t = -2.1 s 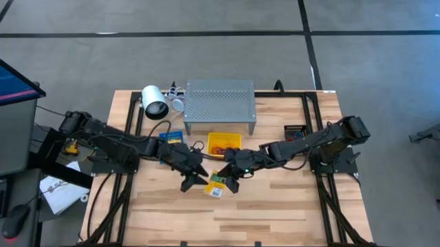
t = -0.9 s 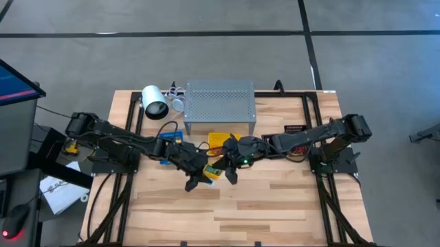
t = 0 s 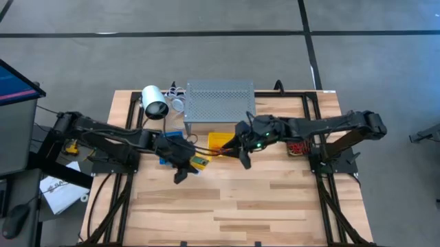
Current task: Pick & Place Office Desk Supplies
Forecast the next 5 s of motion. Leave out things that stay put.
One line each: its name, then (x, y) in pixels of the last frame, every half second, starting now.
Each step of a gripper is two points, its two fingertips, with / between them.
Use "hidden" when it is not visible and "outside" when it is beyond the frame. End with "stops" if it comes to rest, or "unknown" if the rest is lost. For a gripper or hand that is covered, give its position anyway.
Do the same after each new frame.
yellow crayon box: (197, 163) (175, 150) (173, 150) hidden (175, 150) (170, 150) stops
robot's left gripper: (199, 170)/(199, 171) (174, 148)/(175, 148) (170, 152)/(171, 153) (170, 150)/(175, 155) (173, 143)/(177, 147) (197, 138)/(197, 145) (202, 140)/(202, 146) stops
robot's right gripper: (221, 155)/(221, 149) (235, 142)/(235, 136) (247, 139)/(247, 134) (250, 142)/(250, 137) (246, 144)/(246, 139) (235, 155)/(235, 150) (234, 160)/(234, 155) (234, 160)/(234, 155) (232, 161)/(232, 156) (234, 161)/(234, 161) (233, 162)/(233, 162)

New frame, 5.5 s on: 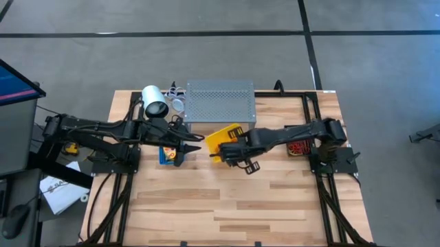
yellow basket with rings: (225, 142) (227, 125) (229, 109) (233, 95) (241, 92) (244, 93) (242, 97) (244, 99) (240, 99) (236, 99) (235, 100)
robot's left gripper: (201, 140)/(201, 147) (201, 141)/(201, 147) (200, 127)/(202, 133) (199, 124)/(202, 130) (199, 126)/(201, 133) (198, 134)/(200, 141) (196, 137)/(197, 144) (196, 138)/(197, 145) (196, 139)/(197, 146) (196, 141)/(197, 148) (193, 140)/(194, 147)
robot's right gripper: (240, 152)/(240, 152) (242, 137)/(242, 137) (236, 126)/(236, 126) (231, 114)/(231, 114) (236, 104)/(236, 104) (233, 108)/(233, 108) (236, 109)/(236, 109) (235, 108)/(235, 108) (231, 107)/(231, 107) (226, 108)/(227, 107) (224, 108)/(227, 108)

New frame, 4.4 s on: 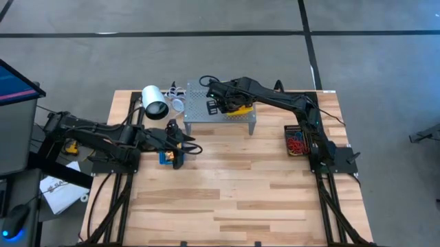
robot's left gripper: (196, 140)/(197, 147) (193, 140)/(195, 147) (191, 140)/(193, 147) (190, 140)/(192, 147) (188, 139)/(190, 146) (182, 135)/(183, 142) (181, 136)/(183, 143) (194, 135)/(195, 143) (196, 130)/(198, 137) stops
robot's right gripper: (226, 107)/(226, 107) (225, 109)/(227, 108) (220, 108)/(226, 107) (219, 106)/(226, 105) (230, 98)/(236, 97) (254, 95)/(260, 94) (289, 123)/(294, 123) (290, 148)/(294, 147) (286, 152)/(290, 150) (282, 151)/(289, 149) (282, 151)/(288, 149)

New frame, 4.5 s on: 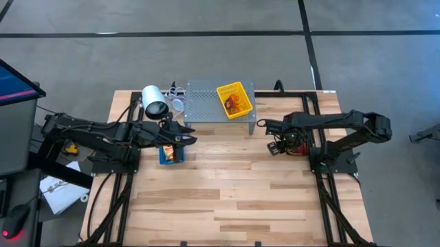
black basket with rubber bands: (297, 141) (297, 140) (296, 140) (295, 140) (290, 145) (259, 163) (228, 174) (224, 177) stops
robot's left gripper: (196, 130)/(198, 137) (195, 129)/(198, 136) (195, 126)/(197, 132) (195, 126)/(197, 133) (195, 126)/(197, 132) (195, 128)/(197, 135) (192, 137)/(193, 144) (190, 146)/(190, 153) (187, 161)/(184, 168) (196, 173)/(193, 179) (193, 172)/(189, 179)
robot's right gripper: (282, 151)/(289, 149) (282, 151)/(288, 149) (286, 152)/(288, 151) (291, 151)/(291, 151) (288, 159)/(288, 159) (262, 177)/(262, 177) (235, 189)/(235, 189) (228, 193)/(229, 190) (228, 200)/(231, 193) (224, 189)/(226, 184) (220, 182)/(221, 178)

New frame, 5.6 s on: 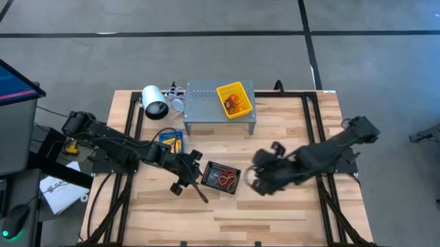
black basket with rubber bands: (221, 178) (221, 178) (221, 178) (221, 178) (221, 178) (224, 175) (224, 169) (223, 168) (224, 167) (220, 162) (214, 154)
robot's left gripper: (203, 176)/(199, 183) (202, 179)/(197, 185) (203, 176)/(198, 179) (205, 177)/(200, 179) (209, 177)/(204, 179) (208, 180)/(207, 180) (209, 178)/(209, 178) (210, 178)/(210, 178) (213, 177)/(213, 177) (213, 178)/(213, 178) (207, 167)/(207, 167)
robot's right gripper: (251, 168)/(253, 163) (263, 159)/(266, 154) (262, 161)/(265, 157) (262, 162)/(265, 158) (261, 163)/(264, 158) (260, 165)/(263, 160) (260, 166)/(263, 161) (260, 166)/(263, 161) (261, 168)/(263, 163) stops

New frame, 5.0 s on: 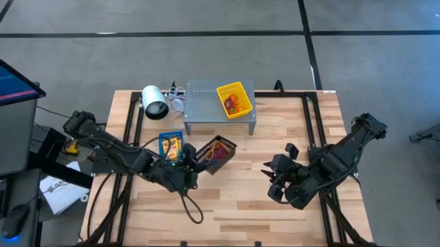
black basket with rubber bands: (214, 154) (206, 142) (202, 130) (198, 118) (195, 106) (199, 100) stops
robot's left gripper: (207, 167)/(207, 167) (203, 156)/(203, 156) (194, 140)/(194, 140) (191, 125)/(191, 125) (193, 116)/(193, 116) (200, 111)/(200, 111) (204, 110)/(204, 110) (204, 110)/(204, 111) (203, 112)/(203, 113) (204, 110)/(204, 114) (201, 103)/(202, 108)

